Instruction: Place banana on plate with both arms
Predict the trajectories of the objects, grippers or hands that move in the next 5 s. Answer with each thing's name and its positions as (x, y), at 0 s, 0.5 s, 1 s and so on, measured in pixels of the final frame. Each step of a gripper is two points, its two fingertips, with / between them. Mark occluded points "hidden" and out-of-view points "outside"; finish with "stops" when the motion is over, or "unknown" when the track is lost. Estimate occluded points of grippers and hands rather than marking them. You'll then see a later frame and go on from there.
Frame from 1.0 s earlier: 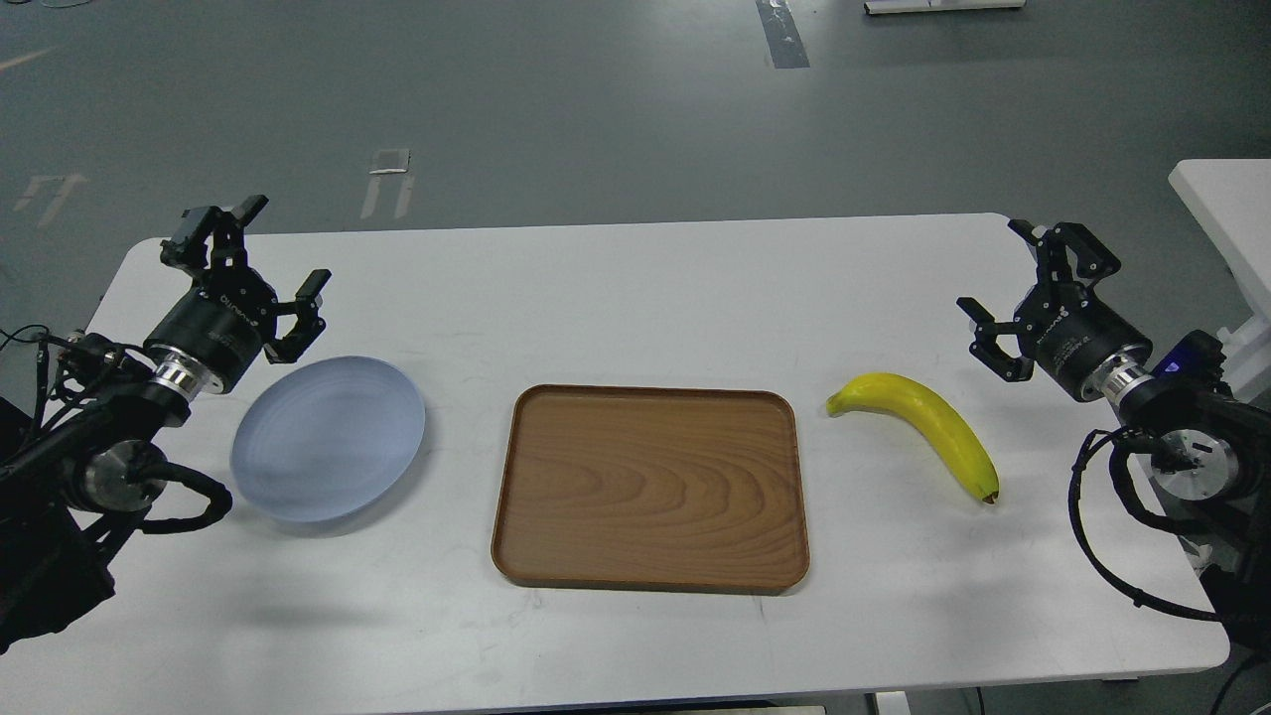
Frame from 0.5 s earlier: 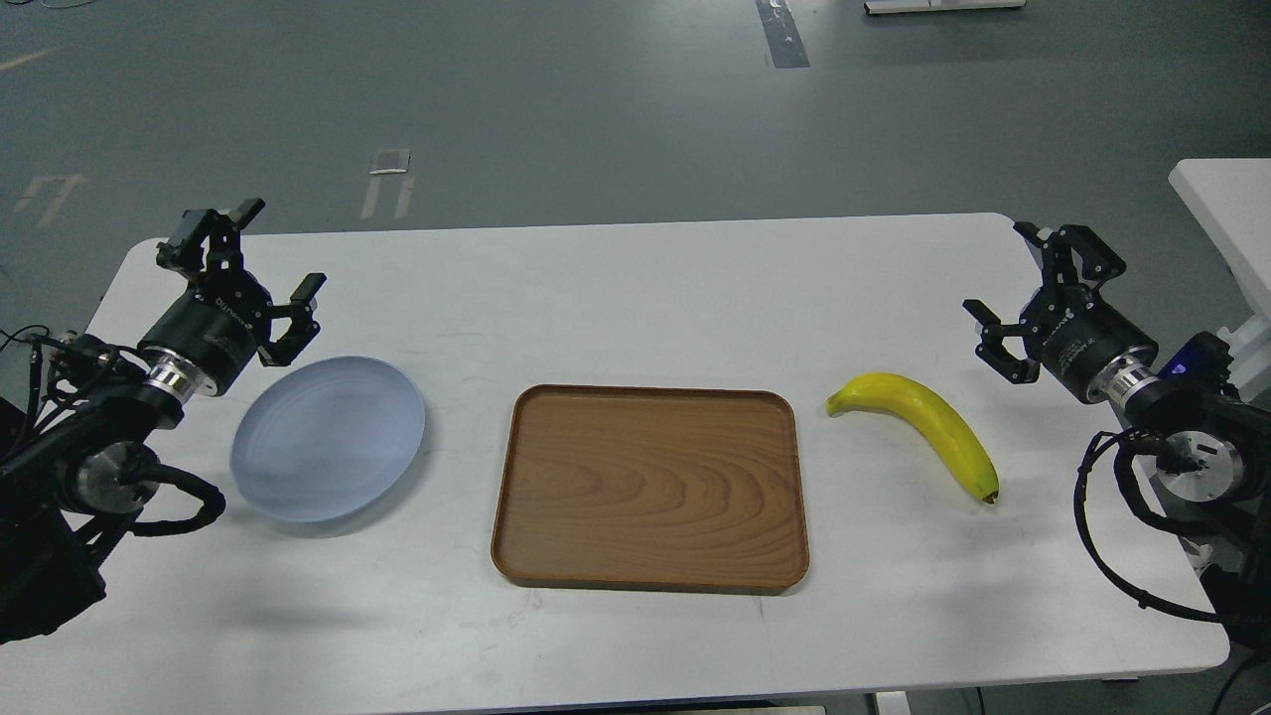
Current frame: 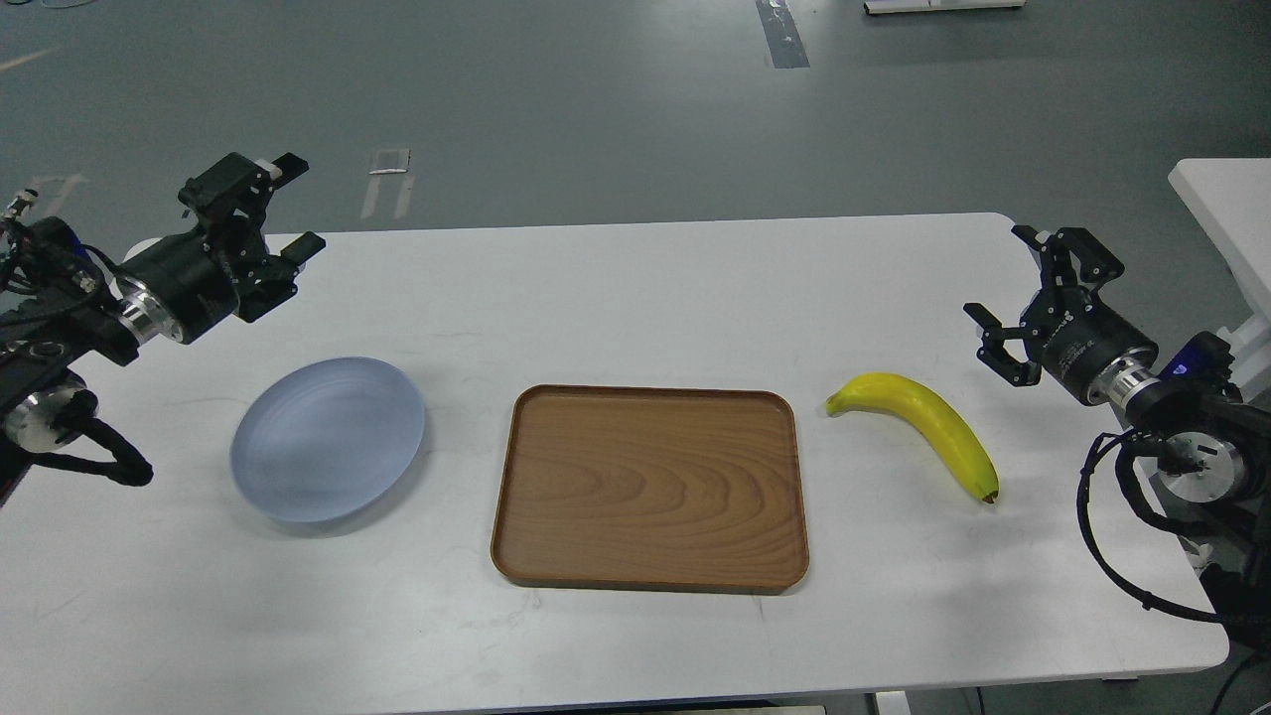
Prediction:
light blue plate: (330, 439) (330, 439) (330, 439) (330, 439) (362, 408) (481, 379) (658, 445) (666, 469) stops
robot's left gripper: (298, 151)/(312, 222) (325, 336)/(263, 332) (271, 407)/(208, 400) (249, 427)/(249, 427) (262, 395)/(262, 395) (430, 305)/(430, 305) (628, 372)/(628, 372) (628, 412)/(595, 391) (636, 332)/(583, 331) (381, 186)/(414, 259) (318, 199)/(367, 269)
robot's right gripper: (1026, 229)/(976, 301) (1024, 228)/(975, 300) (1019, 228)/(970, 300) (1023, 230)/(975, 302) (1021, 231)/(972, 302) (1023, 229)/(975, 301) (1037, 229)/(988, 301) (1047, 230)/(997, 302) (1048, 230)/(999, 302) (1028, 241)/(994, 315) (945, 280)/(987, 316)

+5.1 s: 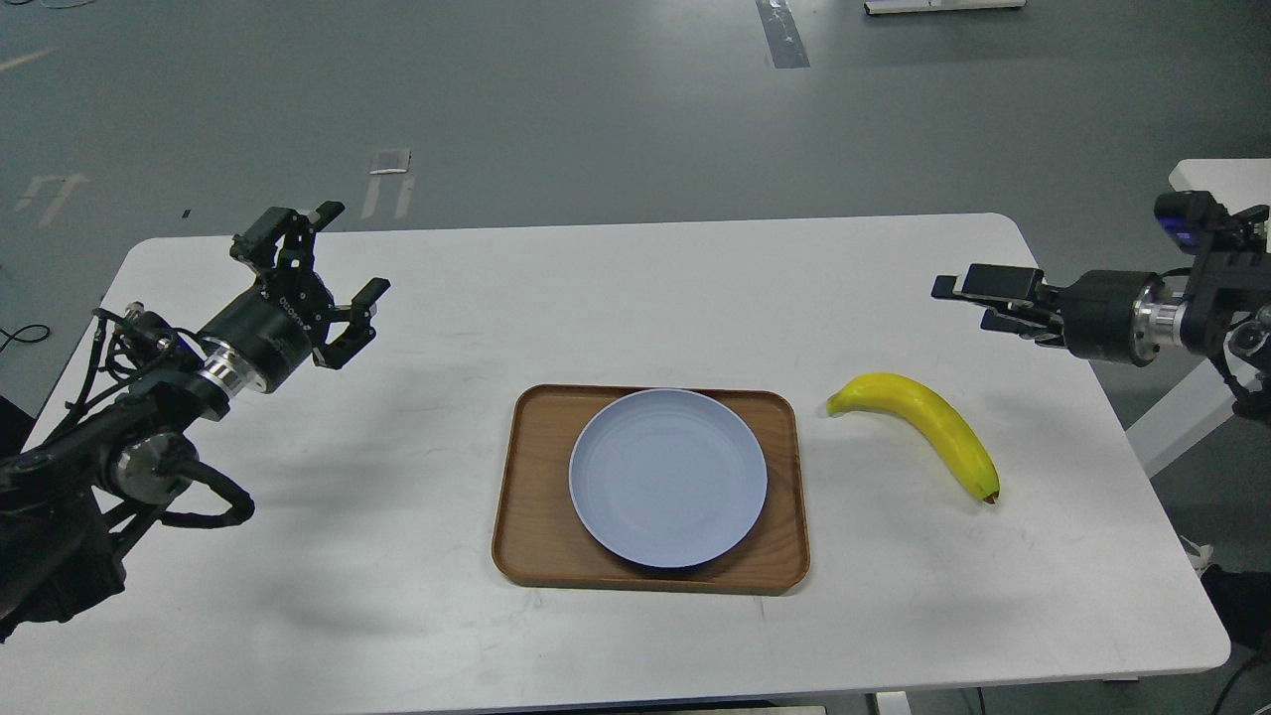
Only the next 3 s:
yellow banana: (924, 423) (924, 423) (924, 423) (884, 352) (737, 360) (678, 413) (672, 443)
robot's left gripper: (319, 198)/(368, 268) (321, 200)/(369, 270) (318, 199)/(366, 270) (316, 198)/(364, 268) (302, 187)/(351, 258) (289, 183)/(339, 254) (287, 182)/(337, 253)
robot's right gripper: (933, 302)/(982, 328) (915, 417)/(976, 401) (921, 434)/(928, 431) (923, 384)/(923, 384) (729, 360)/(729, 360) (681, 427)/(688, 420) (657, 445)/(707, 404)

